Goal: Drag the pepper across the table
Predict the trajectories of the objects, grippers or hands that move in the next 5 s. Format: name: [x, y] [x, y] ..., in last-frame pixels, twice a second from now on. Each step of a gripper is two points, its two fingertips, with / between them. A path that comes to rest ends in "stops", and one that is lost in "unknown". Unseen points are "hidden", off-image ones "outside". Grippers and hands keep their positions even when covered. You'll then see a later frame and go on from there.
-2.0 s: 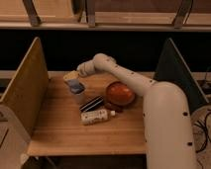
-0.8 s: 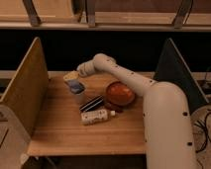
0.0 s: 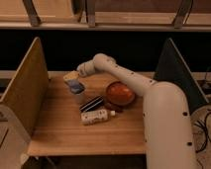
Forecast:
robot's right gripper: [64, 79]/[77, 71] [77, 76]/[92, 68] [94, 84]/[112, 77] [98, 91]/[117, 85] [97, 101]/[116, 95] [106, 108]/[125, 104] [106, 108]/[125, 104] [108, 110]/[128, 109] [110, 111]/[129, 112] [104, 109]/[122, 109] [103, 107]/[119, 103]

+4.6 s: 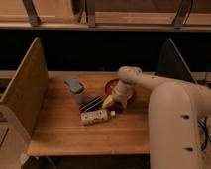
dark red pepper: [113, 107] [113, 107] [113, 107] [113, 107] [113, 107] [114, 108] [114, 110] [114, 111] [116, 111] [123, 113] [130, 114]
robot's right gripper: [104, 108]/[121, 108] [102, 108]/[119, 103] [100, 109]/[116, 103] [100, 107]/[117, 102] [100, 105]/[117, 103] [103, 104]/[118, 104] [108, 108]/[117, 107] [105, 109]/[116, 108] [113, 109]/[114, 109] [120, 110]/[122, 110] [129, 112]/[130, 112]

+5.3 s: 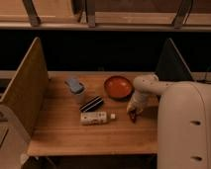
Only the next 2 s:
dark red pepper: [133, 115] [134, 115] [139, 114] [144, 114] [147, 114]
robot's right gripper: [133, 113]/[134, 113] [136, 113]/[137, 114] [146, 116]/[148, 116] [149, 113]/[150, 113] [147, 110]/[153, 111]

